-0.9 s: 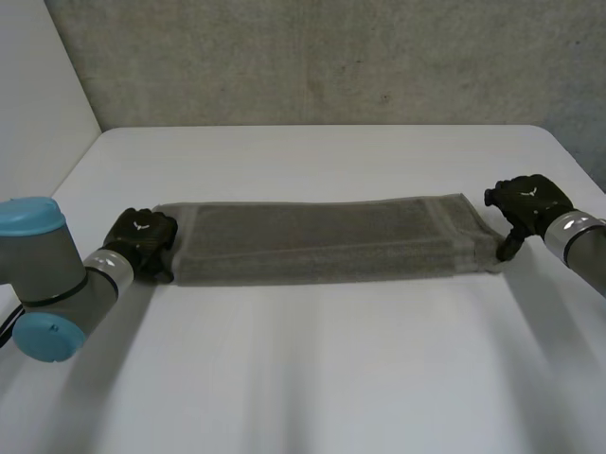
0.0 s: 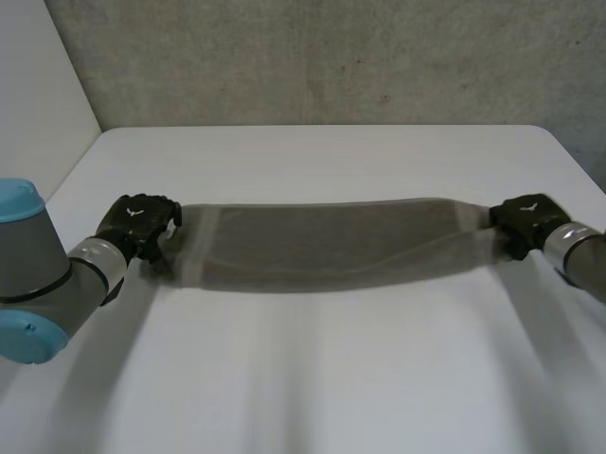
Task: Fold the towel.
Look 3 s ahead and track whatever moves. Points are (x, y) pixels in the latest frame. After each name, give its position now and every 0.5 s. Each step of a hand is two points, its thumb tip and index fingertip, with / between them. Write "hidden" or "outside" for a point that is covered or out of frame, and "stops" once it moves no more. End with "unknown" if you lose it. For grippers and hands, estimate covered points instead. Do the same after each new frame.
gray towel: (327, 245) (354, 247) (319, 252) stops
left black-gloved robot hand: (165, 268)/(178, 223) (166, 268)/(176, 218) (182, 268)/(196, 216) (211, 262)/(229, 207) (226, 256)/(242, 201) (241, 250)/(254, 194) (250, 247)/(261, 190)
right black-gloved robot hand: (508, 253)/(493, 222) (450, 210)/(432, 181) (300, 235)/(273, 187) (362, 243)/(325, 174) (383, 263)/(351, 202) (404, 282)/(376, 229) (417, 294)/(391, 246)

